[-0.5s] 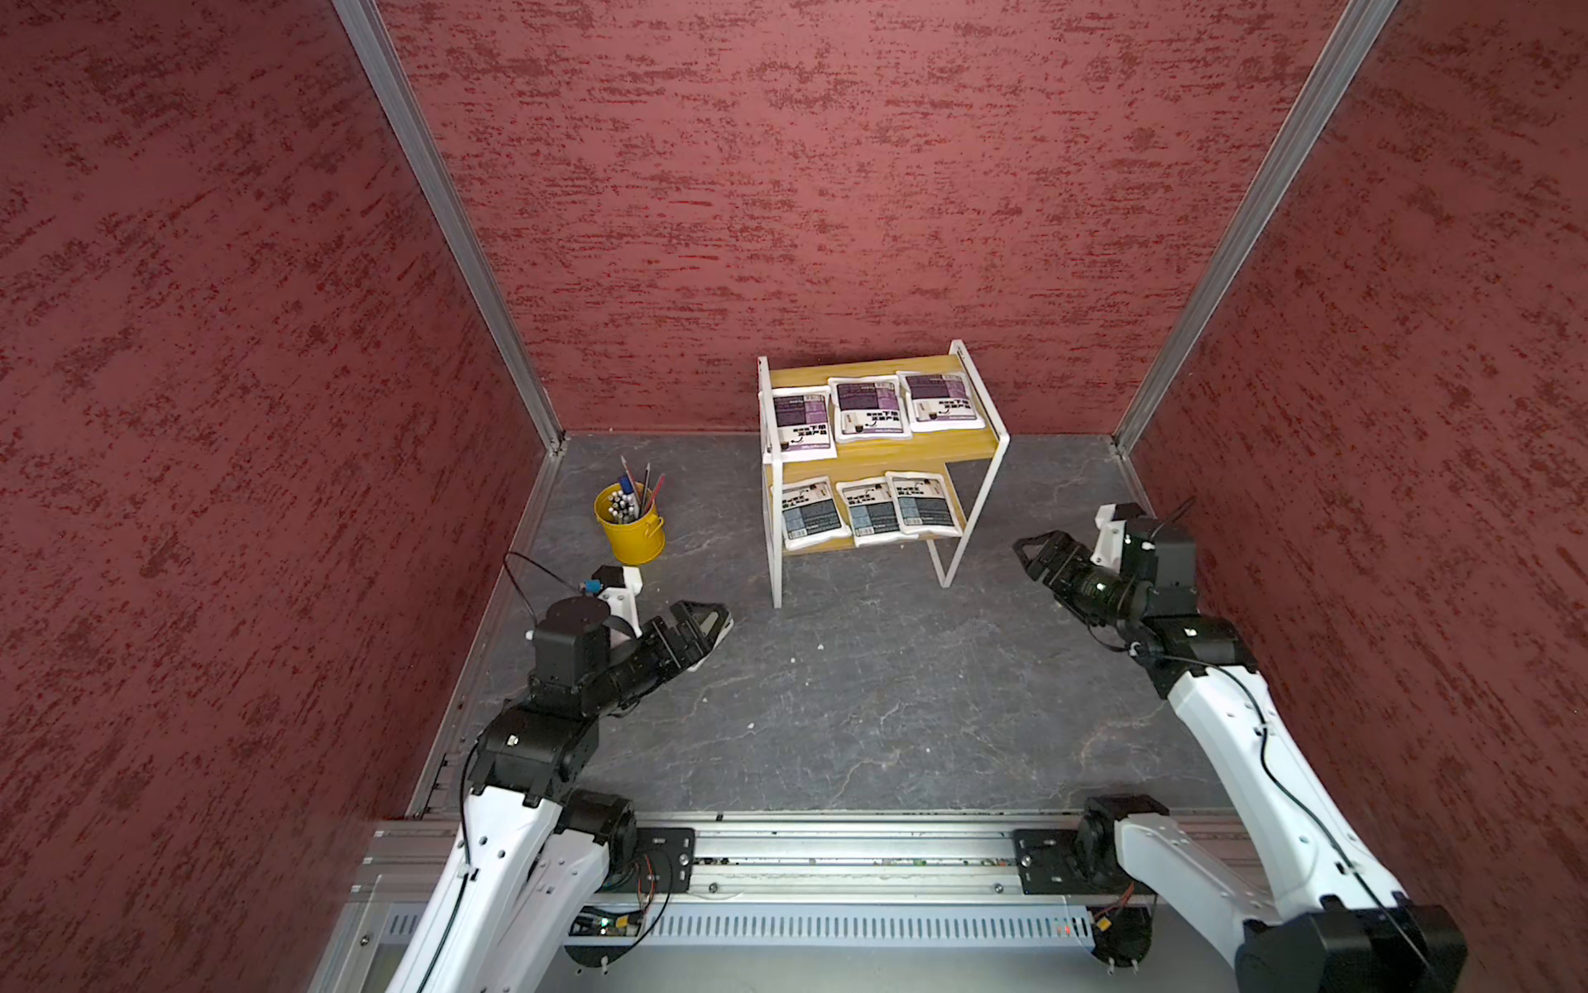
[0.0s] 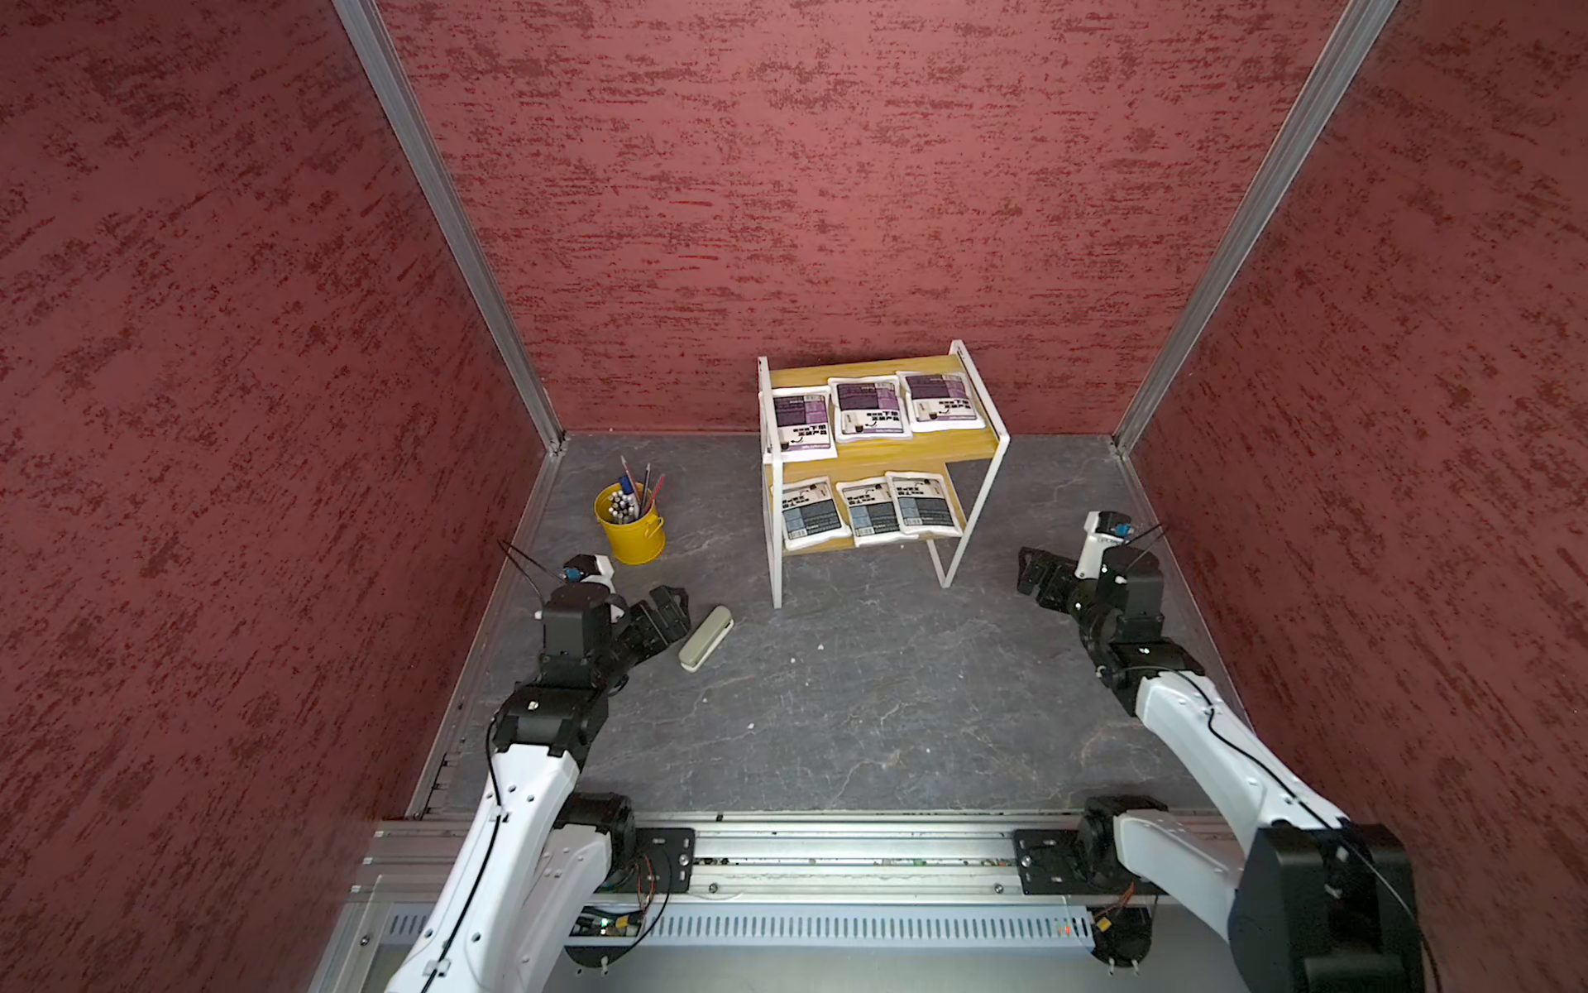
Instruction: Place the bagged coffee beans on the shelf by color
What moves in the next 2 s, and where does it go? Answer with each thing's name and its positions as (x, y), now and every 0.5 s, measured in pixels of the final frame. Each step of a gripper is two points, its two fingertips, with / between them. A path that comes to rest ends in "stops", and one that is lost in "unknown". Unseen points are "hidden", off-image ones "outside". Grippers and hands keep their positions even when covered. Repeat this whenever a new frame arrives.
robot's left gripper: (631, 621)/(684, 593) (603, 600)/(660, 577) (595, 582)/(655, 568) (609, 566)/(666, 559) (616, 550)/(673, 546)

